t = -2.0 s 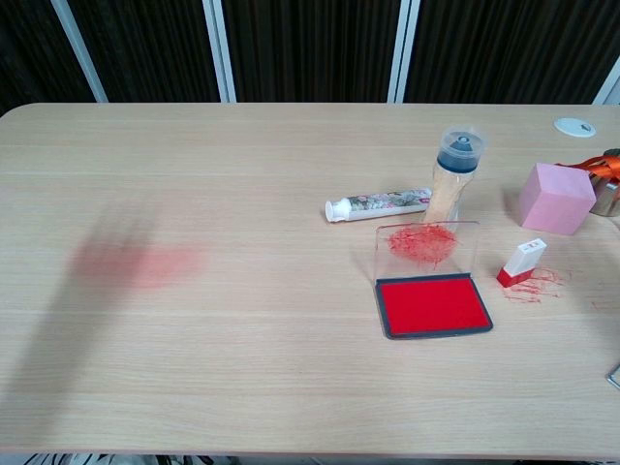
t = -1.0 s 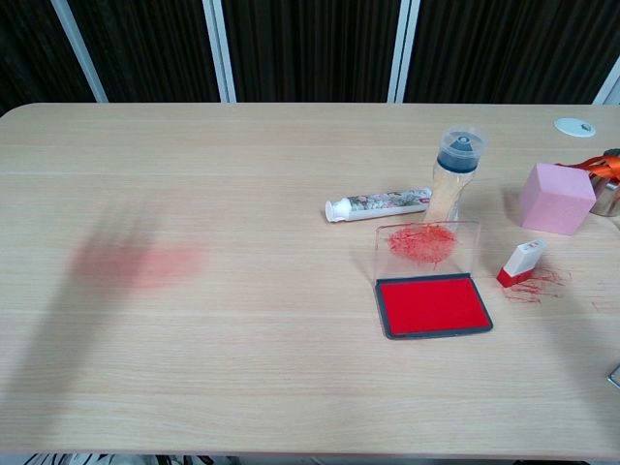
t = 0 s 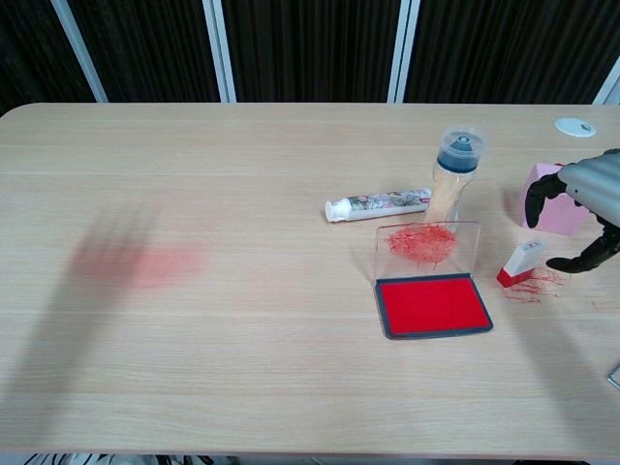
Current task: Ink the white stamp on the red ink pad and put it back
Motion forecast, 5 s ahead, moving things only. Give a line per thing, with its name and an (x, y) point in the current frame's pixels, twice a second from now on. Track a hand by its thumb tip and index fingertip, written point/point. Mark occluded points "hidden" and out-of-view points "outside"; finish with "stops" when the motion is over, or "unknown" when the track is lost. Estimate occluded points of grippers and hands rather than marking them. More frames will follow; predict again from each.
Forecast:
white stamp with red base: (521, 263) (521, 263) (521, 263) (521, 263) (521, 263) (519, 263) (518, 262) (525, 259) (491, 279) (450, 291) (435, 293)
robot hand: (548, 263)/(532, 226) (534, 267)/(518, 232) (527, 267)/(513, 240) (525, 273)/(515, 250) (521, 272)/(514, 252) (517, 272)/(511, 254) (514, 270)/(509, 252) (520, 265)/(514, 248) (487, 288)/(479, 269) (444, 302)/(436, 280) (429, 303)/(420, 281)

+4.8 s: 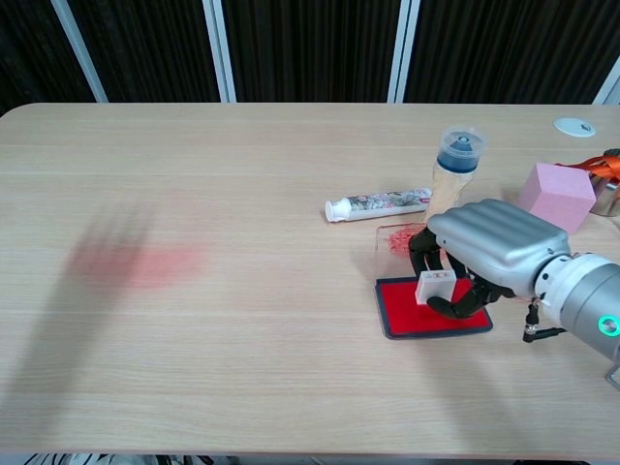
white stamp with red base: (435, 292) (434, 294) (435, 294) (434, 287) (434, 286) (437, 292) (463, 271) (509, 258) (527, 264) (530, 271) (528, 277)
robot hand: (429, 301)/(420, 279) (428, 306)/(420, 283) (428, 305)/(421, 282) (427, 297)/(420, 275) (428, 296)/(421, 274) (430, 302)/(423, 280) (457, 280)/(451, 258) (503, 265)/(498, 244) (521, 271)/(516, 251) (524, 278)/(518, 258) (523, 282)/(518, 263)

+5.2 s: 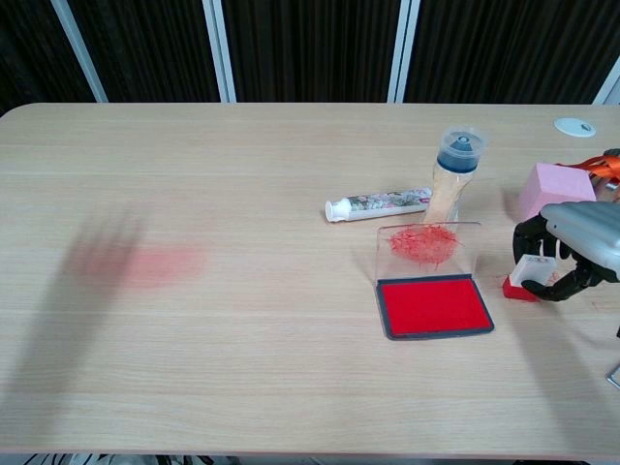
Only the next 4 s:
white stamp with red base: (529, 278) (532, 279) (533, 280) (535, 281) (540, 283) stops
robot hand: (524, 283)/(518, 264) (527, 286)/(521, 267) (528, 287)/(522, 268) (530, 289)/(524, 270) (532, 294)/(527, 274) (536, 294)/(518, 265) (544, 307)/(515, 249) (577, 282)/(544, 207) (618, 244)/(588, 158)

